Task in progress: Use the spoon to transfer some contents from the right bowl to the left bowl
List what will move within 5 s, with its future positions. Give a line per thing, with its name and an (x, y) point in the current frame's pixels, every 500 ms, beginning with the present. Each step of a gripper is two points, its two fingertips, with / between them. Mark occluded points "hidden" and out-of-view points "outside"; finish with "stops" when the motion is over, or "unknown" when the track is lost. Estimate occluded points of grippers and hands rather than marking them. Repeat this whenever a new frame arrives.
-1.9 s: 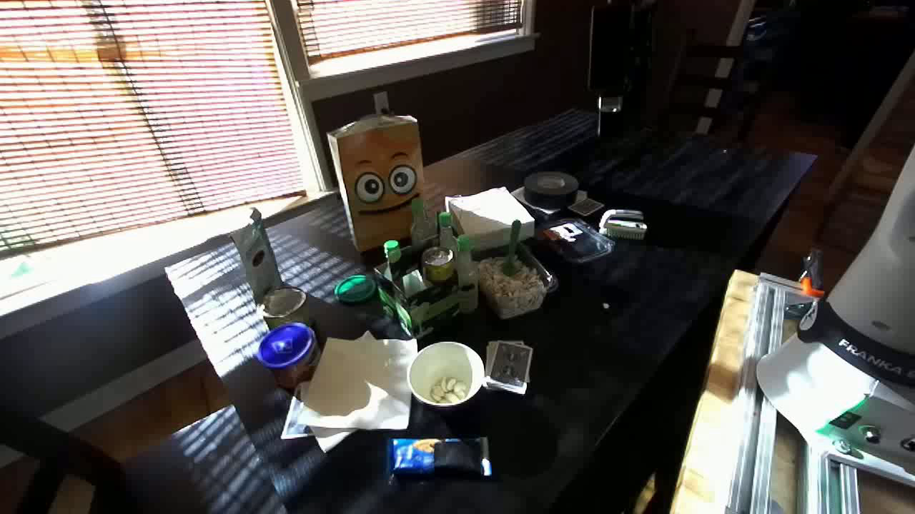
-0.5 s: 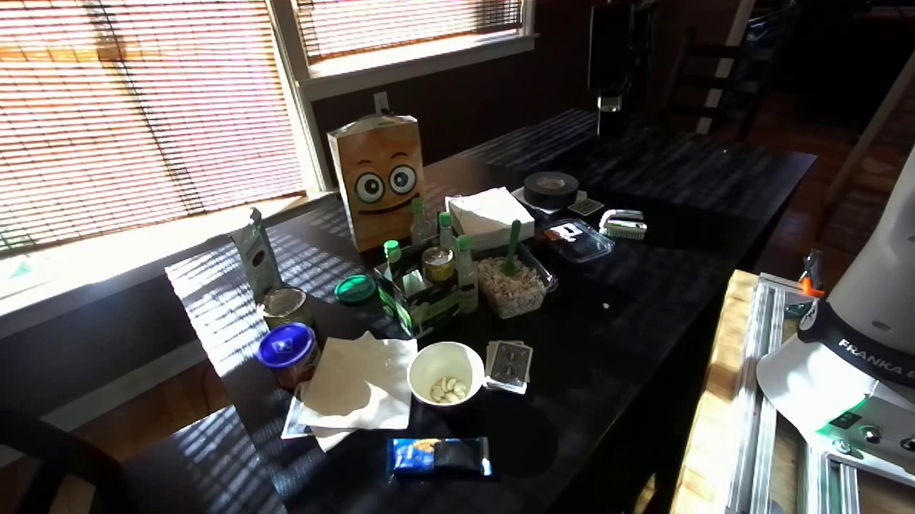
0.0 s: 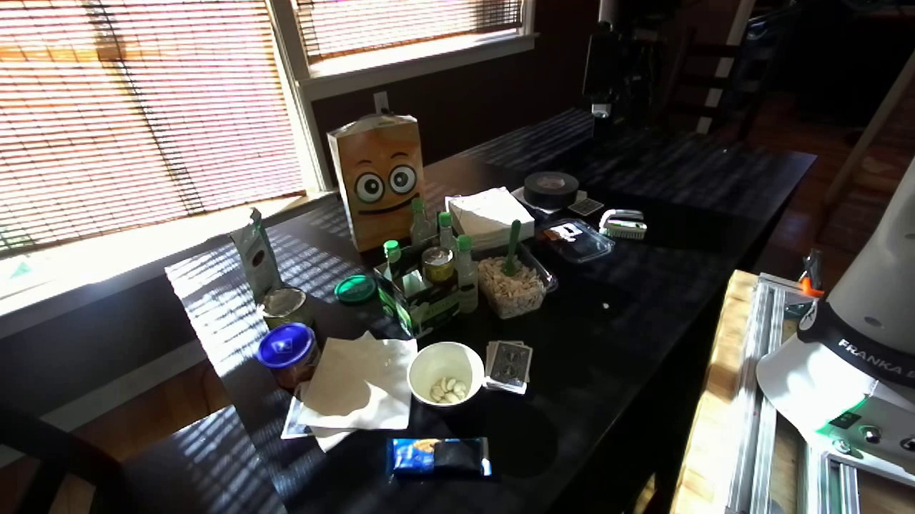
gripper: (633, 127)/(602, 135) (628, 180)/(588, 172) (615, 179)/(574, 169) (592, 176)/(559, 148) (568, 208)/(545, 170) (564, 232)/(539, 197) (553, 224)/(530, 187) (542, 215)/(525, 182) (536, 230)/(517, 200) (536, 234)/(525, 203) (524, 228)/(516, 199)

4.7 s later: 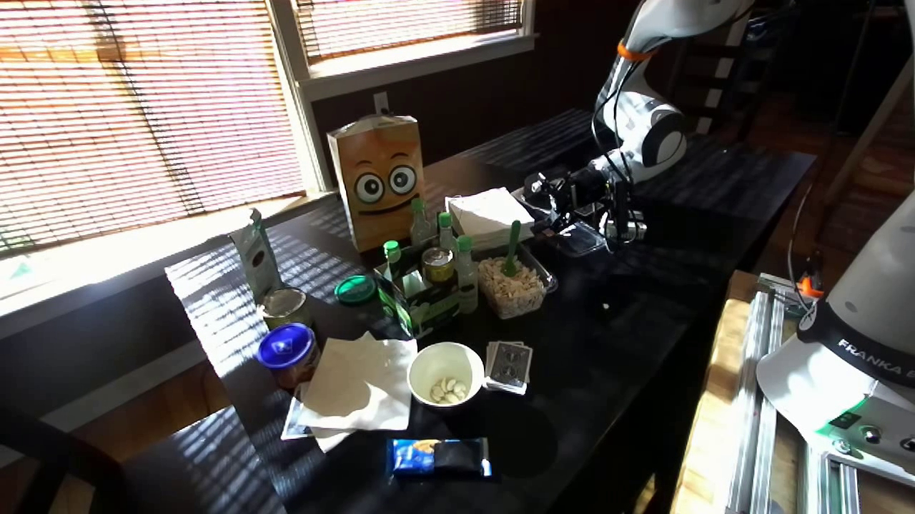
gripper: (534, 231)/(525, 200) (520, 230)/(512, 202) (510, 231)/(504, 213) (509, 225)/(507, 222) (510, 224)/(509, 222) (518, 214)/(518, 212) (515, 222)/(514, 220) (504, 242)/(503, 239) (500, 245)/(498, 242) (499, 244)/(498, 240) (503, 224)/(502, 220)

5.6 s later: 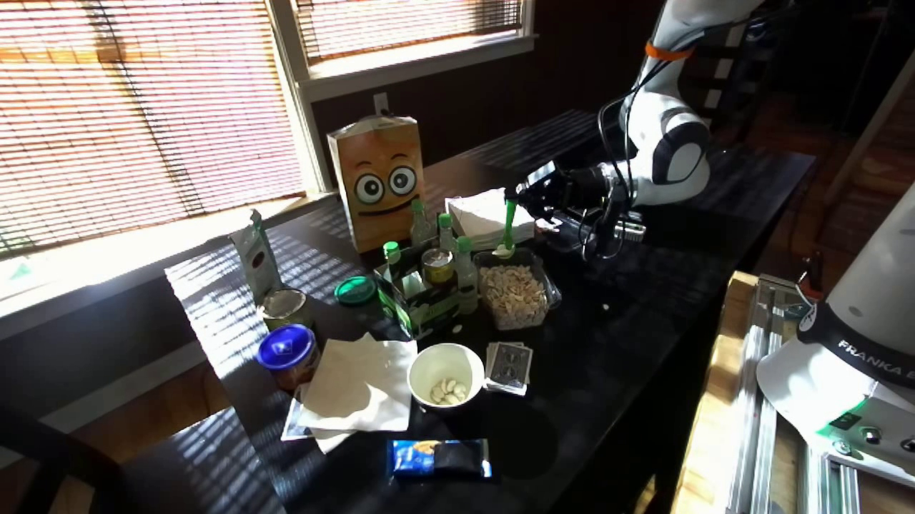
green plastic spoon: (508, 230) (499, 223) (497, 227) (480, 238) (463, 247) (462, 253) (462, 281) (461, 284) (461, 286) (475, 275) (498, 256)
gripper: (505, 199)/(506, 195) (499, 190)/(499, 186) (498, 190)/(498, 187) (482, 196)/(482, 192) (462, 205)/(462, 201) (461, 209)/(460, 205) (457, 230)/(456, 228) (446, 251)/(445, 251) (440, 242)/(439, 242) (474, 211)/(473, 209) (502, 204)/(500, 203)

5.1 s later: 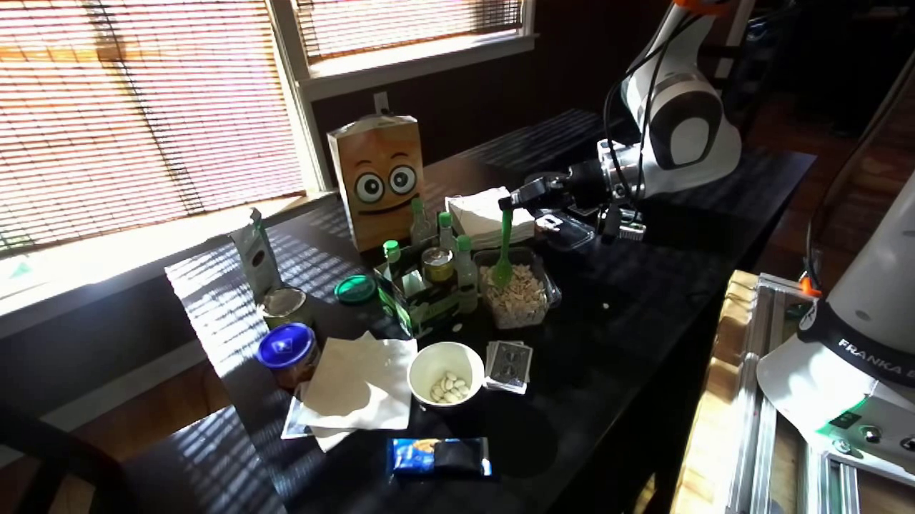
green plastic spoon: (505, 251) (503, 260) (502, 269) (504, 263) (516, 243) (541, 224) (536, 225) (531, 227) (537, 236) (545, 243) (550, 248)
clear plastic container of nuts: (515, 290) (515, 290) (515, 290) (520, 282) (531, 271) (548, 261) stops
gripper: (501, 207)/(500, 206) (496, 216)/(495, 215) (493, 226)/(492, 226) (496, 220)/(495, 221) (508, 202)/(506, 203) (542, 186)/(540, 187) (537, 186)/(534, 186) (535, 186)/(533, 185) (546, 203)/(543, 201) (568, 212)/(553, 205) (598, 201)/(572, 193)

